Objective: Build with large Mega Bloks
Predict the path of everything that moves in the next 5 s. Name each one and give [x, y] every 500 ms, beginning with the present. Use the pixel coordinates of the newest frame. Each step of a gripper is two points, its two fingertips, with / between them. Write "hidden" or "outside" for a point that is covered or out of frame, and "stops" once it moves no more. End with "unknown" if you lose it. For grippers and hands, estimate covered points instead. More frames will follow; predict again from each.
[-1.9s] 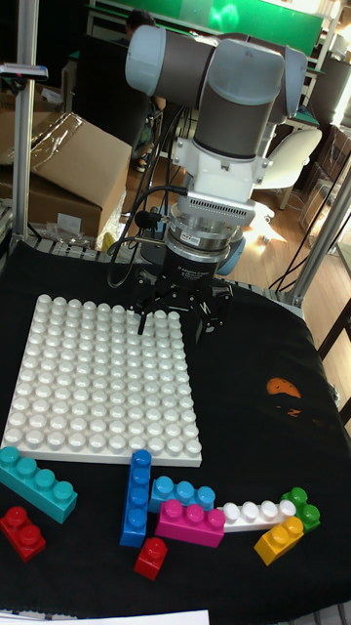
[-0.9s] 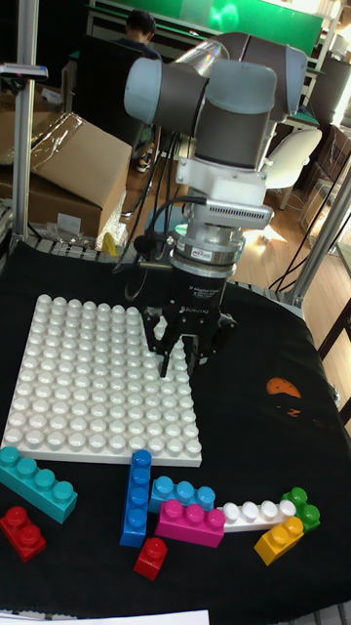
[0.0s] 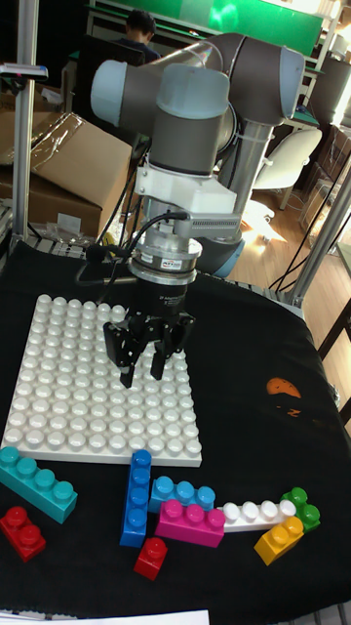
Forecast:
teal four-stud block: [36, 484] [36, 484] [36, 484] [36, 484] [36, 484] [36, 484] [36, 484] [36, 484] [36, 483] [33, 476] [31, 470]
black two-finger gripper: [127, 387]/[156, 378] [96, 414]/[134, 397] [72, 436]/[112, 415] [46, 465]/[84, 439] [40, 473]/[79, 445] [36, 484]/[75, 455] [37, 506]/[72, 477] [44, 513]/[74, 486] [45, 512]/[72, 487] [40, 501]/[63, 479] [34, 490]/[55, 471]

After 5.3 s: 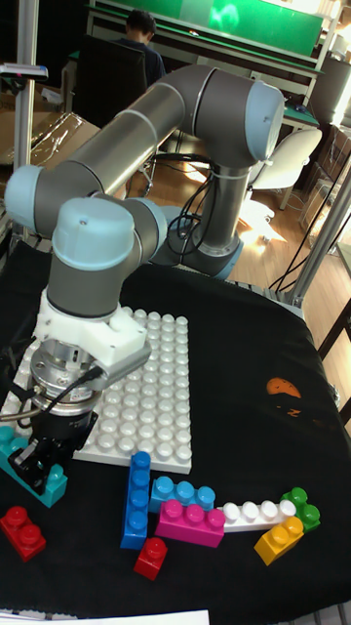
teal four-stud block: [30, 466] [29, 449] [30, 434] [37, 427] [44, 421] [51, 410] [50, 407] [50, 403] [49, 401] [49, 403] [49, 406]
black two-finger gripper: [30, 483]/[49, 467] [29, 467]/[52, 452] [29, 453]/[54, 441] [31, 447]/[58, 441] [32, 442]/[62, 440] [35, 430]/[64, 433] [34, 426]/[62, 430] [34, 423]/[60, 427] [33, 420]/[59, 425] [32, 422]/[58, 427] [32, 425]/[58, 430]

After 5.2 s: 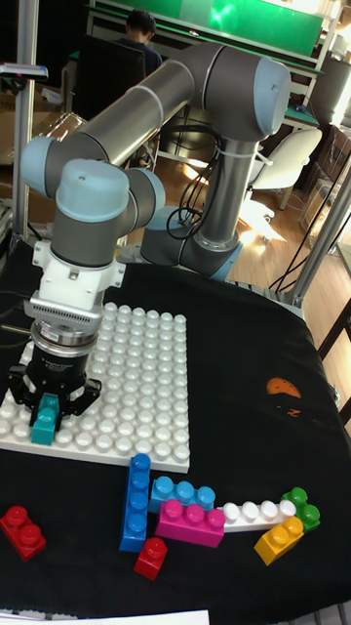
teal four-stud block: [49, 407] [52, 409] [55, 412] stops
red two-stud block: [23, 534] [23, 534] [23, 534] [23, 534] [23, 534] [23, 534] [23, 534] [25, 534] [26, 534] [30, 524] [34, 511]
black two-finger gripper: [32, 426]/[58, 431] [34, 430]/[62, 434] [36, 435]/[66, 437] [30, 442]/[66, 441] [21, 448]/[64, 444] [16, 468]/[61, 459] [12, 497]/[57, 483] [14, 518]/[56, 501] [16, 538]/[55, 520] [19, 532]/[54, 516] [22, 518]/[55, 505]

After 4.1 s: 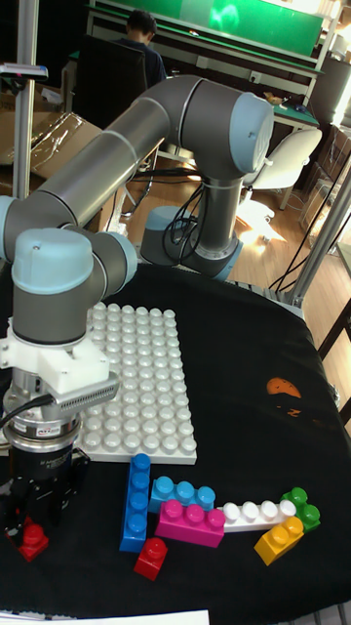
red two-stud block: [26, 534] [31, 521] [35, 509] [39, 496] [51, 474] [67, 446] [73, 437] [77, 432] [82, 427] [85, 427] [88, 427]
black two-finger gripper: [16, 543]/[54, 524] [19, 529]/[54, 514] [22, 516]/[55, 503] [26, 502]/[55, 493] [39, 480]/[67, 475] [55, 452]/[82, 452] [61, 443]/[88, 444] [66, 437]/[91, 440] [70, 431]/[94, 435] [74, 431]/[97, 435] [77, 431]/[101, 435]

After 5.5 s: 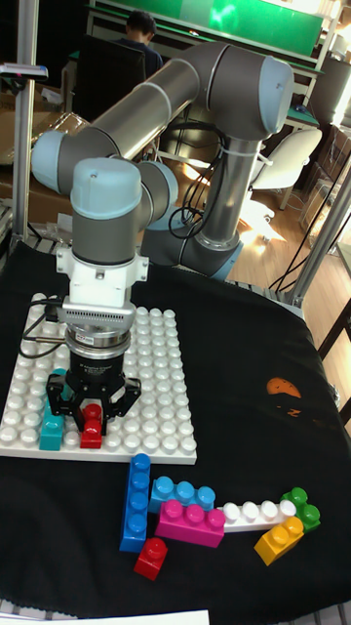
red two-stud block: [92, 427] [92, 428] [92, 429] [93, 429] [94, 430] [94, 432] [94, 434] [92, 435] [89, 435] [90, 433] [91, 430]

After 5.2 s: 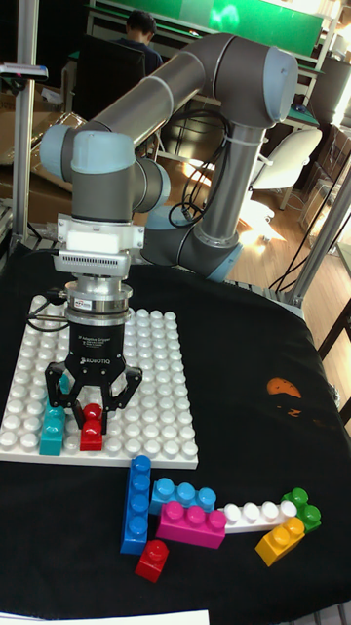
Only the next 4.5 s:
red two-stud block: [92, 428] [92, 428] [93, 428] [93, 429] [93, 430] [94, 431] [93, 432] [92, 433] [92, 435] [92, 437]
black two-finger gripper: [80, 428]/[104, 434] [81, 429]/[104, 434] [81, 429]/[105, 434] [82, 430]/[105, 435] [82, 431]/[106, 436] [83, 432]/[106, 437] [82, 433]/[105, 438] [81, 434]/[104, 439] [81, 436]/[104, 440] [81, 438]/[103, 442]

